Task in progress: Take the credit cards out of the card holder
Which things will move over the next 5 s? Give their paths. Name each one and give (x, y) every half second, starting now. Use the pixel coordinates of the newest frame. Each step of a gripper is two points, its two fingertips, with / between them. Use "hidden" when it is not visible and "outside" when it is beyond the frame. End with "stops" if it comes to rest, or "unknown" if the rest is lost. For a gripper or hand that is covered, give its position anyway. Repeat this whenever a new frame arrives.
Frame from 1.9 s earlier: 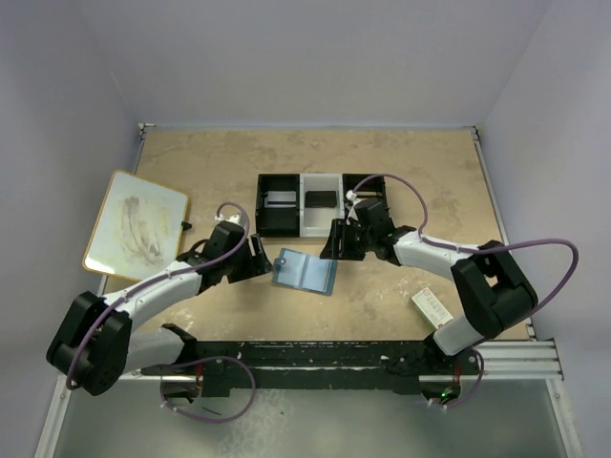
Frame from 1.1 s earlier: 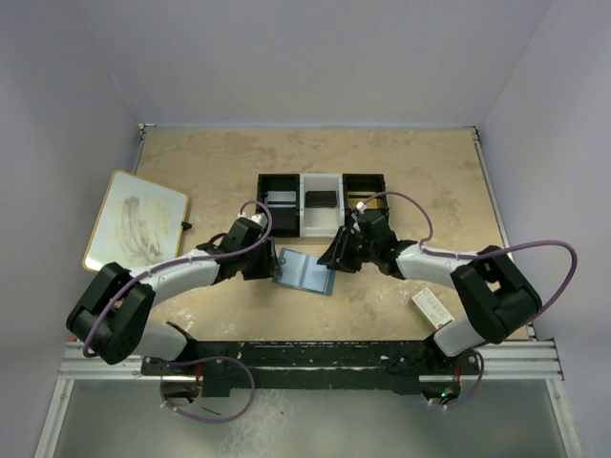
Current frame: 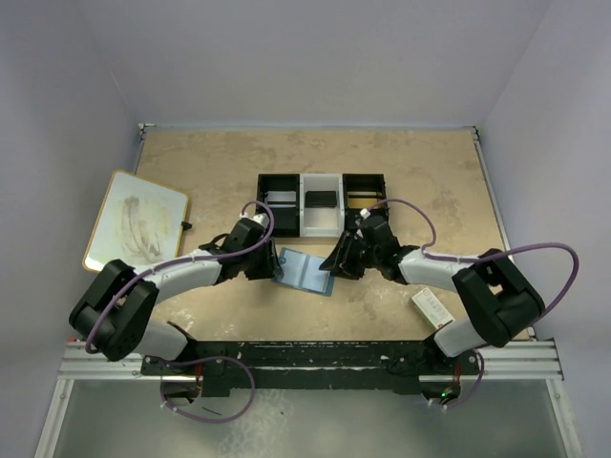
robot's left gripper: (274, 274)/(282, 273) (277, 274)/(280, 274) (278, 276)/(279, 276) (279, 276)/(279, 276) (280, 277)/(280, 277) (280, 278)/(280, 278) (267, 265)/(273, 263) (297, 253)/(302, 252) (288, 271)/(295, 271) (272, 263)/(284, 263) (279, 249)/(295, 246)

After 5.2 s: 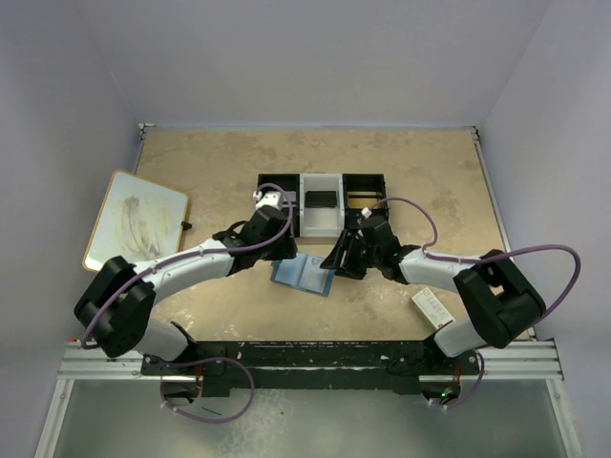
blue card holder: (303, 273) (304, 273) (305, 273) (305, 273) (294, 279) (284, 284) (291, 286) (300, 290) stops
robot's left gripper: (280, 250)/(296, 248) (275, 271)/(291, 270) (274, 279)/(289, 279) (271, 290)/(286, 288) (261, 289)/(275, 286) (250, 286)/(269, 280) (276, 275)/(295, 272) (303, 268)/(319, 268) (276, 255)/(291, 251) (267, 278)/(276, 276) (277, 285)/(284, 283)
robot's right gripper: (321, 264)/(333, 270) (321, 262)/(335, 268) (322, 253)/(338, 255) (314, 256)/(328, 254) (295, 293)/(309, 289) (299, 290)/(316, 288) (323, 270)/(344, 274) (334, 285)/(350, 292) (318, 275)/(326, 277) (297, 279)/(302, 280) (298, 287)/(303, 287)

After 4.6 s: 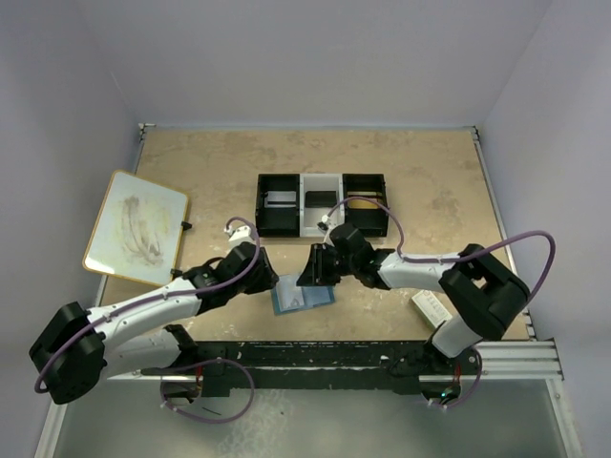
robot's left gripper: (269, 279)/(277, 277) (279, 286)/(286, 284) (283, 290)/(286, 289) (284, 289)/(285, 289) (280, 290)/(280, 290) (279, 284)/(281, 283) (283, 282)/(285, 281) (281, 281)/(284, 280) (283, 281)/(287, 280) (289, 283)/(297, 281) (297, 283)/(302, 282)
robot's right gripper: (297, 282)/(302, 282) (298, 287)/(303, 288) (299, 288)/(302, 289) (305, 289)/(305, 289) (308, 289)/(308, 289) (309, 285)/(312, 287) (312, 284)/(314, 285) (303, 281)/(306, 282) stops

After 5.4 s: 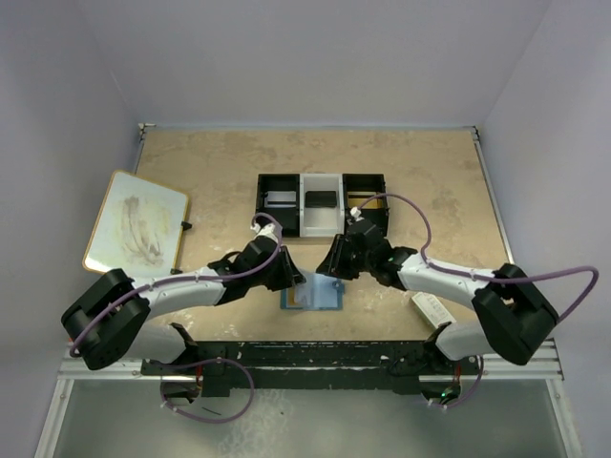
robot's left gripper: (301, 281)/(305, 280) (312, 283)/(319, 282) (313, 285)/(321, 283) (308, 282)/(316, 281) (309, 280)/(312, 279) (310, 284)/(314, 284) (309, 290)/(312, 289) (311, 292)/(314, 292) (308, 294)/(312, 294) (302, 293)/(307, 293) (293, 289)/(302, 289)
robot's right gripper: (317, 268)/(323, 270) (335, 261)/(343, 264) (337, 266)/(345, 270) (325, 269)/(334, 273) (317, 276)/(327, 280) (308, 271)/(320, 275) (309, 272)/(315, 274) (307, 271)/(315, 274) (310, 272)/(314, 273) (313, 273)/(317, 275) (318, 277)/(322, 279)

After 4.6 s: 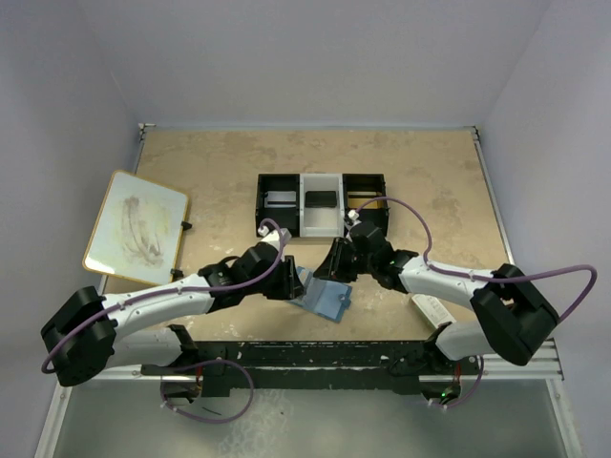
robot's left gripper: (298, 291)/(305, 291) (299, 287)/(307, 287) (309, 288)/(317, 288) (310, 292)/(319, 292) (312, 296)/(320, 296) (317, 303)/(325, 303) (317, 301)/(324, 302) (316, 300)/(323, 301) (316, 299)/(323, 299) (305, 287)/(314, 288) (290, 302)/(304, 300)
robot's right gripper: (314, 273)/(318, 275) (320, 279)/(325, 281) (330, 288)/(335, 290) (339, 297)/(347, 300) (338, 294)/(348, 298) (331, 299)/(344, 302) (332, 304)/(344, 307) (328, 312)/(339, 314) (333, 325)/(341, 325) (333, 285)/(346, 286) (331, 293)/(348, 295)

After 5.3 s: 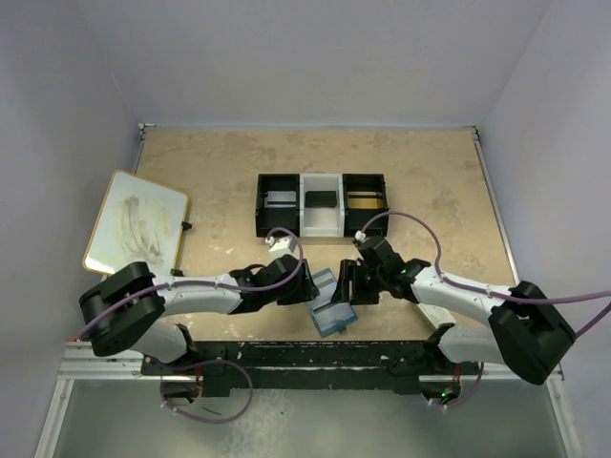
robot's left gripper: (303, 294)/(318, 291) (331, 265)/(343, 264) (318, 253)/(333, 253) (287, 277)/(302, 274) (302, 305)/(317, 303) (310, 318)/(325, 316) (313, 304)/(320, 303) (303, 298)/(311, 296) (323, 290)/(332, 289) (314, 293)/(321, 292) (309, 290)/(314, 290)
robot's right gripper: (331, 300)/(347, 301) (327, 305)/(339, 309) (326, 291)/(338, 293) (320, 284)/(332, 285) (318, 289)/(324, 289) (324, 297)/(327, 298) (329, 299)/(332, 300) (331, 285)/(336, 287) (331, 288)/(336, 291) stops

